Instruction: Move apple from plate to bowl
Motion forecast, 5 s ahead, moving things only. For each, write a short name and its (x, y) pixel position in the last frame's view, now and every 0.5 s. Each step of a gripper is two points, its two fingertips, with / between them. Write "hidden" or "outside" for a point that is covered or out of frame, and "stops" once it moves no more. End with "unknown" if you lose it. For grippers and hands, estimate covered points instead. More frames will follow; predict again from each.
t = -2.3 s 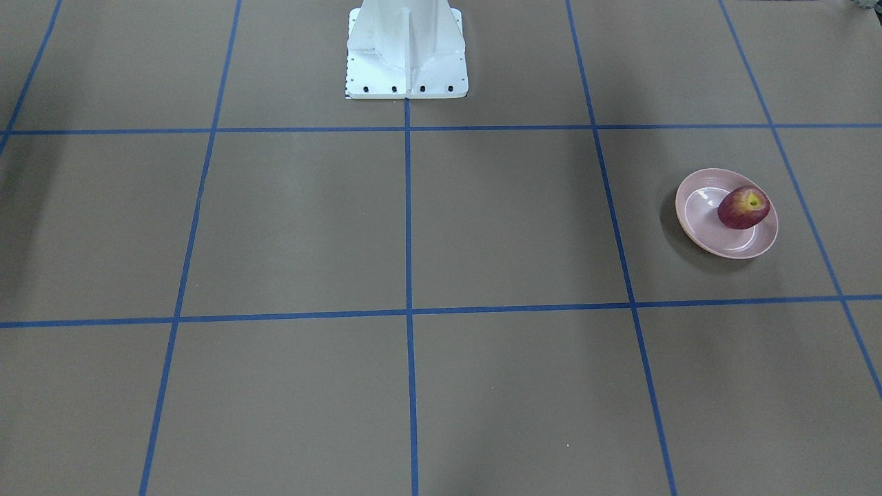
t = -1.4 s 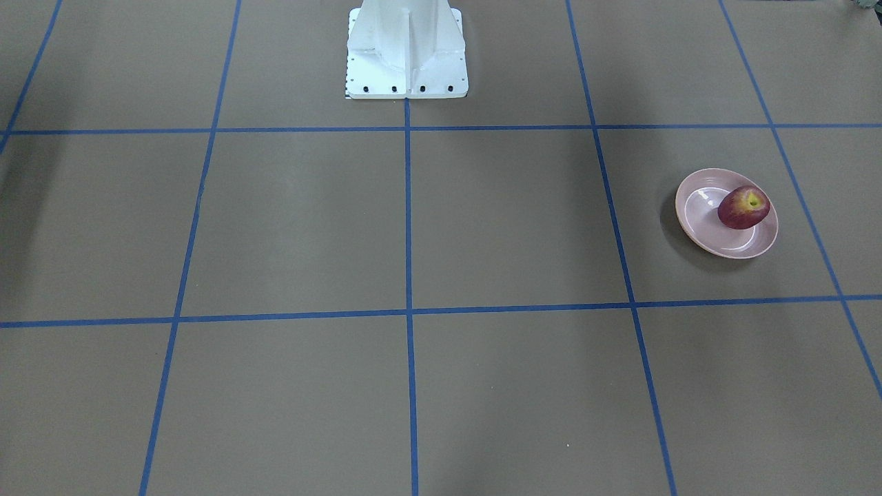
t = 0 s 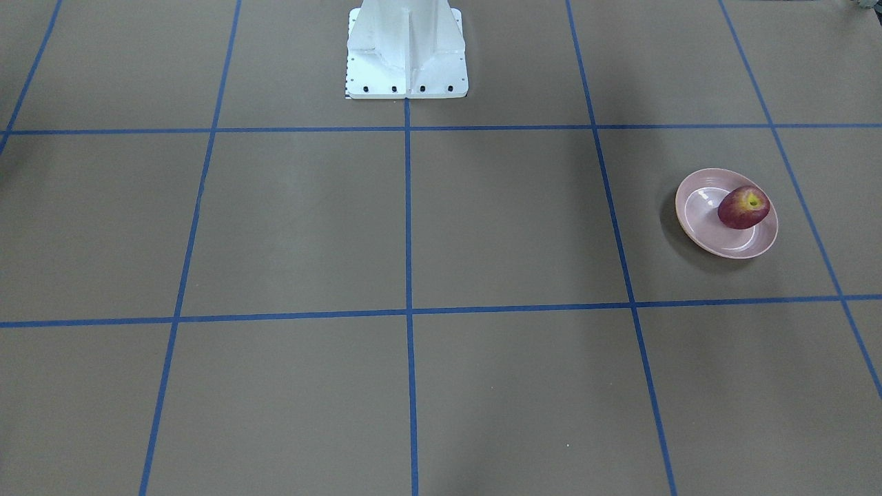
small pink bowl: hidden hidden hidden hidden hidden hidden (223, 223) (380, 221) (400, 227) (412, 234) (412, 234)
robot's right gripper: outside outside outside outside outside (24, 244)/(22, 245) (211, 222)/(209, 223) (352, 216)/(350, 217) (384, 225)/(382, 225) (386, 230)/(376, 230) (363, 235)/(313, 236)

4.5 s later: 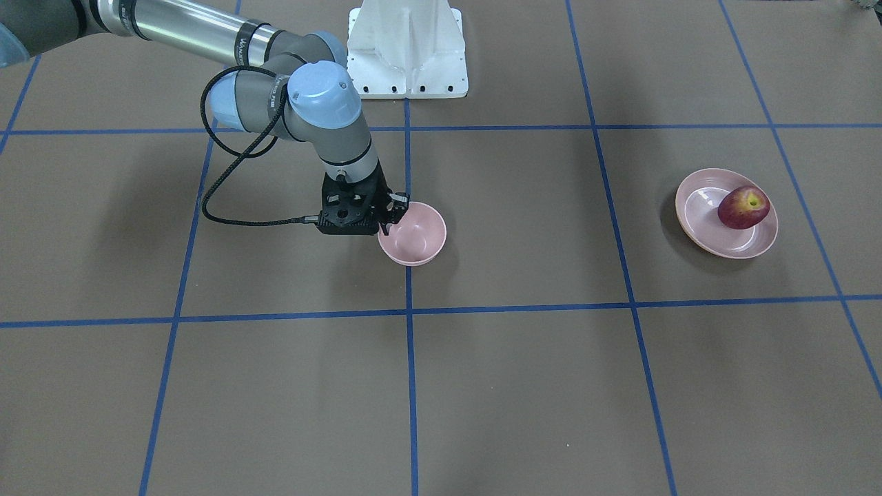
red apple: (744, 208) (744, 208) (744, 208) (744, 208) (744, 208) (744, 208) (744, 208) (743, 209) (742, 209) (729, 212) (633, 214)
robot's left gripper: outside outside outside outside outside/(832, 165) (819, 195)/(770, 185) (781, 204)/(736, 195) (770, 210)/(725, 201) (760, 219)/(718, 211) (747, 221)/(710, 212) (695, 233)/(653, 228)
robot's right gripper: (385, 230)/(378, 230) (367, 234)/(318, 235) (200, 263)/(137, 273) outside outside outside outside stops

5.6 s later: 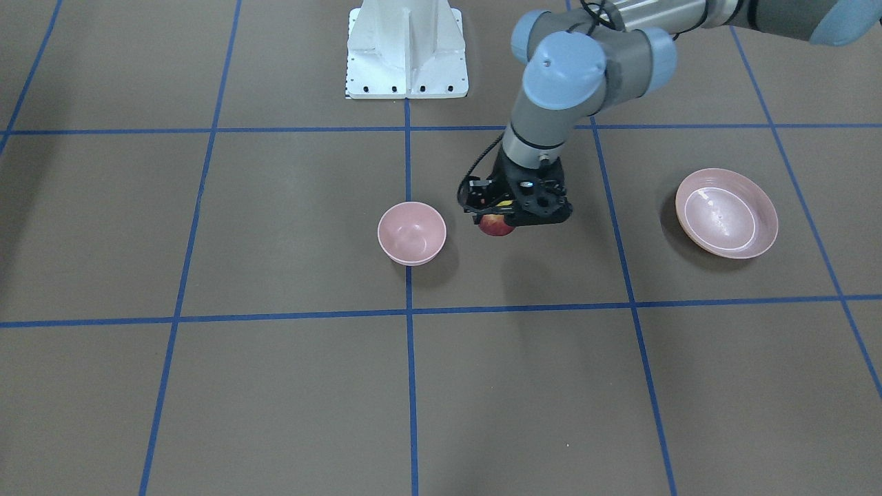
red apple: (498, 216) (451, 226) (409, 234) stops
robot's left gripper: (524, 217)/(482, 219) (439, 220)/(398, 226) (430, 233)/(391, 238) (435, 233)/(389, 238) (435, 225)/(387, 229) (518, 220)/(468, 217) (699, 240)/(644, 231) outside/(844, 199) outside outside outside

